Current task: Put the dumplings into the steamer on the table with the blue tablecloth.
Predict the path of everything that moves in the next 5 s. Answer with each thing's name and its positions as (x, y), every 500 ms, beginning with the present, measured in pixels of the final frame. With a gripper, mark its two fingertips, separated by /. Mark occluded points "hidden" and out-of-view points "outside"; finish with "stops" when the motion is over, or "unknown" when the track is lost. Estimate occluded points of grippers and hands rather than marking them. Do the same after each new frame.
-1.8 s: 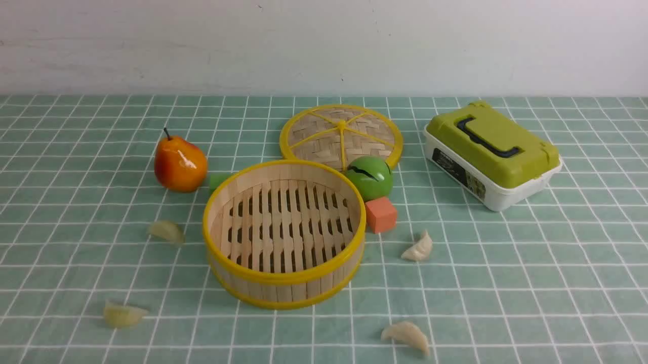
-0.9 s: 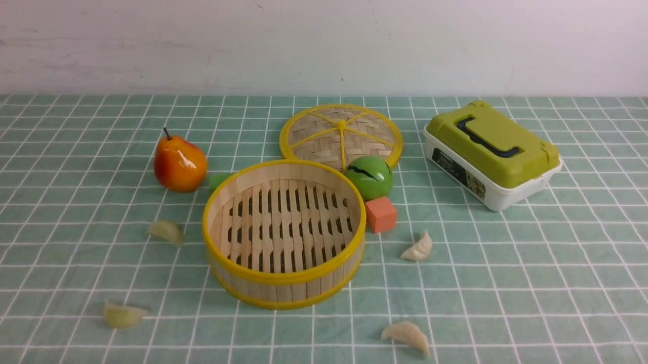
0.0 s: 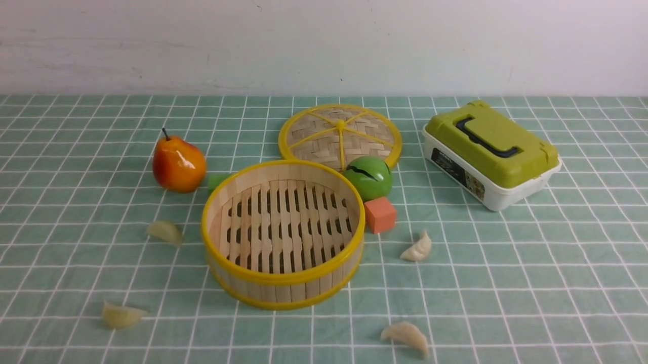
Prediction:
pale green dumpling: (166, 232) (166, 232) (166, 232) (166, 232) (163, 231) (231, 208) (256, 207) (265, 213) stops
pale green dumpling: (124, 315) (124, 315) (124, 315) (124, 315) (124, 315) (124, 315) (124, 315) (124, 315) (124, 315) (124, 300) (254, 195)
robot's left gripper: outside outside (141, 206)/(143, 206) (153, 226)/(185, 215) (160, 229)/(176, 224) (208, 178)/(225, 175) (259, 213)/(279, 212) (133, 222)/(175, 216) (106, 309)/(144, 289) (114, 314)/(133, 306) (266, 154)/(284, 152)
robot's right gripper: outside outside (598, 345)/(600, 345) outside outside (550, 352)/(552, 351) (544, 347)/(547, 346) (541, 350)/(545, 348) (537, 351)/(541, 350) (535, 352)/(540, 350) (531, 345)/(537, 342)

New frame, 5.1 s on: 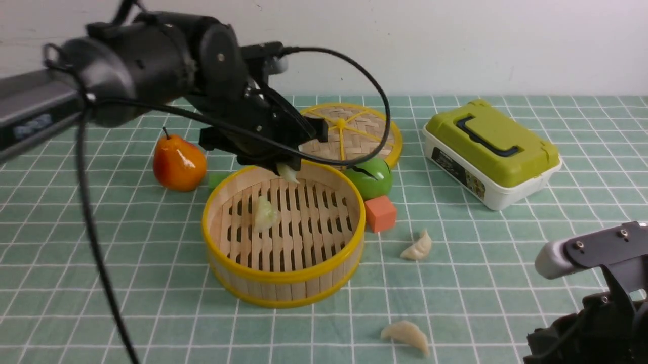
pale green dumpling: (287, 170) (300, 202) (306, 214) (307, 213) hidden hidden (307, 213) stops
white dumpling: (407, 336) (407, 336) (407, 336) (385, 322) (329, 287) (273, 253) (269, 252) stops
white dumpling: (418, 248) (418, 248) (418, 248) (418, 248) (418, 248) (418, 248) (418, 248) (418, 248) (390, 225) (348, 198) (331, 216)
robot's left gripper: (287, 164)/(304, 162) (302, 216)/(327, 218) (209, 66)/(232, 71) outside outside (35, 354)/(35, 354) (36, 352)/(36, 352) (36, 350)/(36, 350) (36, 350)/(37, 350) (37, 345)/(40, 345) (39, 347)/(43, 347)
robot's right gripper: (531, 345)/(538, 342) (534, 345)/(542, 341) (436, 332)/(460, 306) (395, 335)/(404, 324) (287, 227)/(299, 219) (261, 246)/(280, 240) (339, 166)/(373, 162) (401, 239)/(435, 242) (412, 257)/(425, 255) (327, 203)/(339, 199) (305, 243)/(326, 236)

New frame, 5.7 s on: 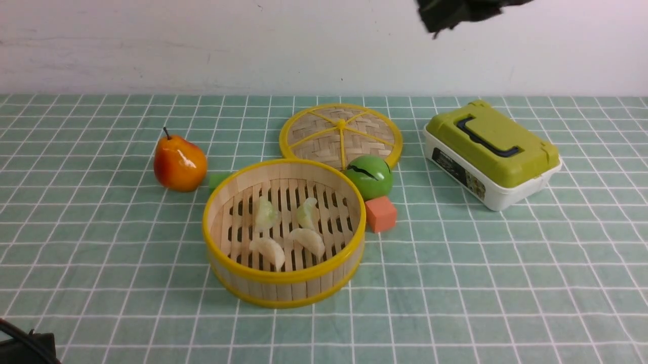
robot's left gripper: (39, 346)/(45, 346) (38, 346)/(45, 346) (38, 346)/(46, 346) (37, 346)/(47, 346) (36, 346)/(48, 346) (35, 346)/(48, 346) (35, 346)/(49, 346) (36, 349)/(52, 350) outside outside outside
robot's right gripper: (435, 15)/(451, 9) (554, 179)/(560, 174) (601, 337)/(601, 337) (616, 336)/(616, 336) outside outside outside stops

